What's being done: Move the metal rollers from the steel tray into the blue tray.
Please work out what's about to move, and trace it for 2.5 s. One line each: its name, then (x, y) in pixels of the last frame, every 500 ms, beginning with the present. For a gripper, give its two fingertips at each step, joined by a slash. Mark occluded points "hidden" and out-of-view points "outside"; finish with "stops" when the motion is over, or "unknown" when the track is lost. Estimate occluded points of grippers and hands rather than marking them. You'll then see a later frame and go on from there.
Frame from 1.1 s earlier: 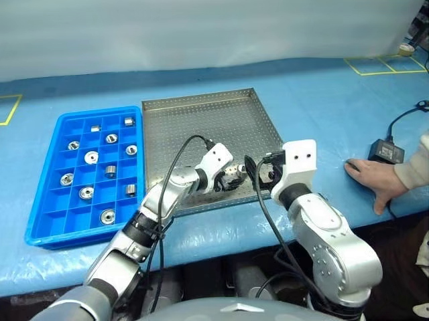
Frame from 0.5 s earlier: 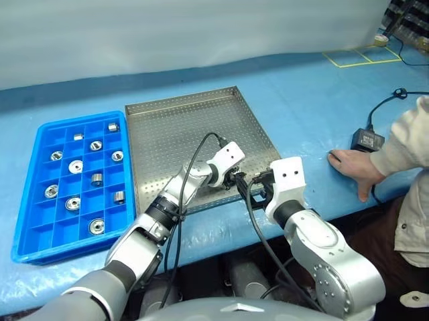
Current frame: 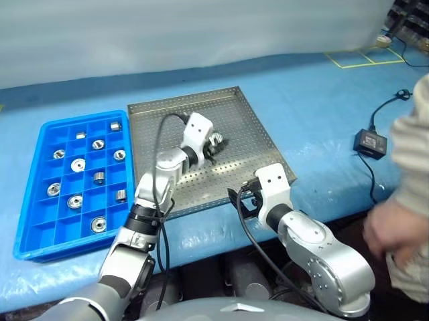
silver metal roller: (216, 139) (140, 144) (89, 179) (82, 191) hidden (76, 211)
left gripper: (209, 133)/(225, 141) (133, 136)/(152, 135) (81, 172)/(97, 168) (72, 176)/(96, 170) (95, 162)/(128, 161) (151, 162)/(179, 174)
right gripper: (228, 189)/(252, 181) (205, 186)/(228, 174) (188, 191)/(209, 173) (183, 202)/(203, 177) (187, 202)/(205, 177) (204, 193)/(225, 173)

